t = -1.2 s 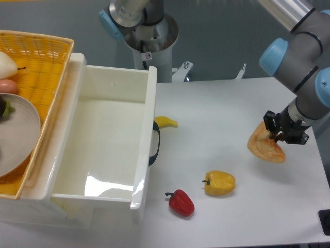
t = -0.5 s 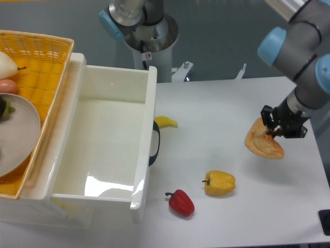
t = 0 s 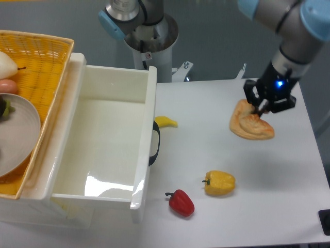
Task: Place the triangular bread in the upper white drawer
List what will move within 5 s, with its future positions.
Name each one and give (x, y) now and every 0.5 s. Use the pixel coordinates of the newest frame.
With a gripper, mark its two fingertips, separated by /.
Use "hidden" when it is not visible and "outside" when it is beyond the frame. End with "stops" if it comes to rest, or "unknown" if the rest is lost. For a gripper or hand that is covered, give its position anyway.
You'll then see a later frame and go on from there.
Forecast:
triangular bread: (250, 123) (213, 114) (167, 117) (120, 121) (104, 134) (105, 137) (121, 136) stops
gripper: (255, 114)/(255, 114) (218, 105)/(218, 105) (160, 97)/(160, 97) (128, 113)/(128, 113) (114, 126)/(114, 126) (114, 134)/(102, 125) (120, 138)/(98, 122) (152, 136)/(123, 119) (212, 127)/(177, 115) (241, 127)/(210, 116) (251, 141)/(226, 124)

